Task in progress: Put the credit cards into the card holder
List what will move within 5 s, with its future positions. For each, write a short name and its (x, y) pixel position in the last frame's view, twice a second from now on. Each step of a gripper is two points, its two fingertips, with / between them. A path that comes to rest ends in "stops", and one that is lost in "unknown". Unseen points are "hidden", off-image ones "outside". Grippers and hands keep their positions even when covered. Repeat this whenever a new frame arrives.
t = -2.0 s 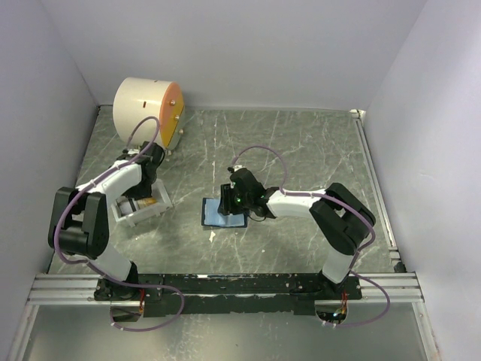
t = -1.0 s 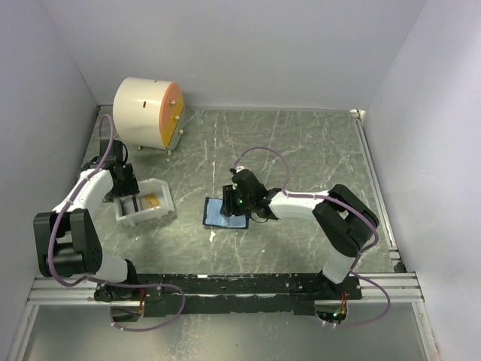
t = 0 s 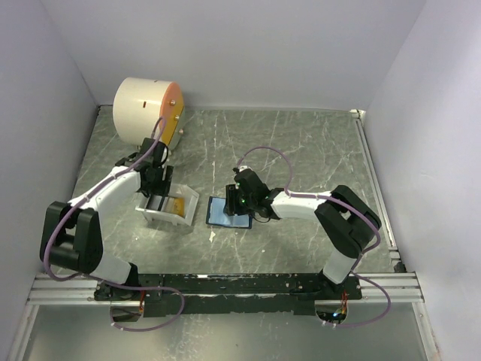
white card tray: (168, 205) (168, 205) (168, 205) (167, 205) (165, 203) (163, 202) (161, 202) (158, 202) (156, 201) (154, 199) (154, 196)
gold credit card: (177, 206) (177, 207) (177, 207) (176, 206) (174, 203) (171, 202) (167, 202) (163, 200) (159, 199) (155, 198) (155, 195)
robot's left gripper: (140, 191)/(163, 194) (160, 182)/(182, 186) (163, 197)/(183, 203) (161, 194)/(180, 201) (153, 191)/(172, 197) (147, 193)/(166, 199) (141, 192)/(160, 198) (135, 193)/(155, 197) (128, 193)/(148, 195) (115, 194)/(135, 188) (118, 208)/(135, 198)

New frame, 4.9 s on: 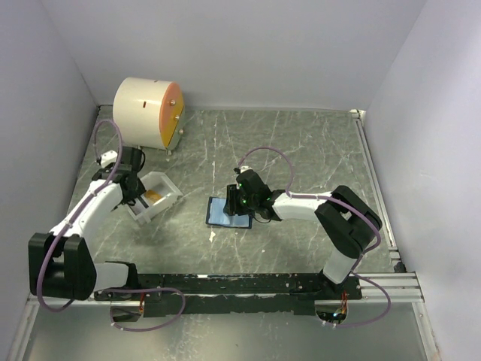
white card tray: (153, 197) (167, 185) (171, 192) (172, 197) (172, 197) (171, 195) (170, 194) stops
gold credit card: (153, 196) (170, 185) (177, 196) (177, 201) (177, 202) hidden hidden (174, 199) stops
robot's left gripper: (115, 205)/(133, 194) (140, 185)/(143, 184) (151, 180)/(153, 180) (158, 171)/(177, 183) (154, 181)/(172, 196) (153, 181)/(171, 196) (151, 184)/(168, 196) (142, 177)/(159, 188) (133, 177)/(152, 187) (137, 180)/(154, 188) (140, 180)/(151, 185)

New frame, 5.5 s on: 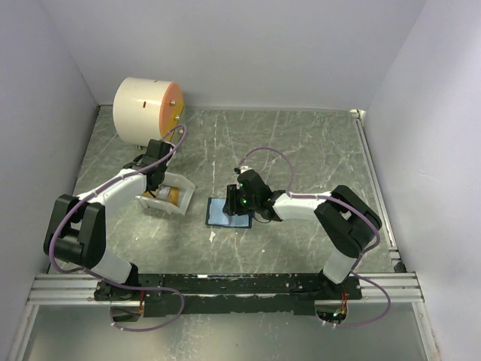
gold credit card: (171, 196) (171, 196) (168, 192) (170, 185) (172, 178) (196, 185) (220, 201) (229, 214) (230, 216) (231, 214) (235, 212)
robot's left gripper: (141, 178)/(148, 181) (143, 178)/(144, 179) (150, 180)/(150, 180) (150, 177)/(150, 177) (162, 169)/(162, 169) (192, 183)/(192, 183) (217, 198)/(217, 198) (224, 209)/(224, 209) (223, 212)/(223, 212) (223, 209)/(223, 209) (228, 209)/(228, 209)
robot's right gripper: (224, 211)/(232, 209) (224, 211)/(232, 209) (224, 210)/(232, 209) (224, 211)/(232, 209) (224, 213)/(232, 212) (230, 215)/(237, 215) (239, 209)/(244, 209) (243, 211)/(247, 211) stops

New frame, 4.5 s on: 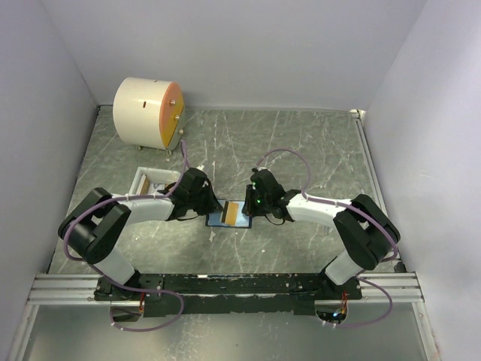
gold credit card: (231, 214) (234, 212) (237, 212) stops
robot's left gripper: (223, 209)/(223, 209) (227, 209)/(227, 209) (230, 210)/(231, 210) (231, 211)/(234, 210) (233, 212)/(235, 211) (229, 210)/(231, 209) (218, 208)/(221, 208) (208, 206)/(211, 206) (179, 183)/(196, 183) (149, 183)/(170, 188) (149, 188)/(169, 194)
robot's right gripper: (243, 211)/(247, 211) (243, 211)/(247, 211) (243, 211)/(247, 211) (244, 211)/(248, 212) (243, 211)/(247, 212) (244, 211)/(248, 212) (244, 212)/(248, 212) (245, 211)/(249, 211) (235, 208)/(241, 208) (231, 207)/(237, 207) (231, 207)/(237, 207)

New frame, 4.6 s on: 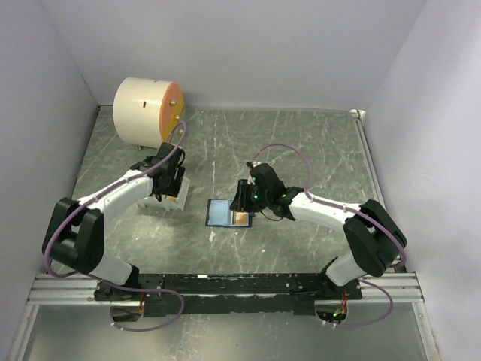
robot's left gripper: (148, 185)/(169, 191) (147, 187)/(167, 193) (142, 185)/(159, 191) (139, 183)/(152, 188) (135, 181)/(147, 185) (132, 180)/(143, 184) (128, 178)/(140, 183) (127, 180)/(140, 184) (130, 179)/(136, 182) stops

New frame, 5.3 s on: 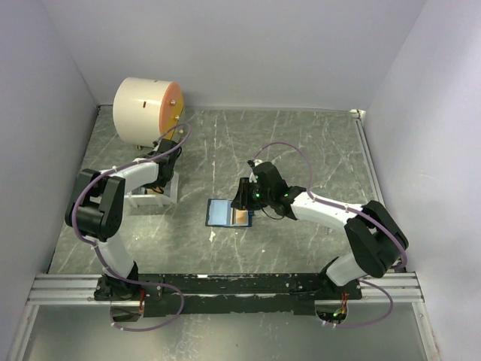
silver credit card: hidden hidden hidden hidden hidden (178, 172) (198, 187) (205, 194) (207, 194) (208, 196) (228, 198)
robot's left gripper: (132, 182)/(136, 183) (134, 182)/(136, 182) (135, 181)/(136, 181) (137, 179)/(137, 179) (145, 173)/(145, 173) (179, 172)/(179, 172) (197, 186)/(197, 186) (201, 193)/(201, 193) (201, 190)/(201, 190) (199, 195)/(202, 193) (202, 206)/(204, 205)
robot's right gripper: (232, 205)/(238, 205) (232, 205)/(238, 205) (232, 205)/(238, 205) (231, 205)/(237, 205) (231, 207)/(237, 207) (220, 207)/(224, 207) (214, 190)/(216, 191) (213, 189)/(214, 190) (215, 187)/(218, 189) (216, 188)/(216, 188) (234, 191)/(235, 191)

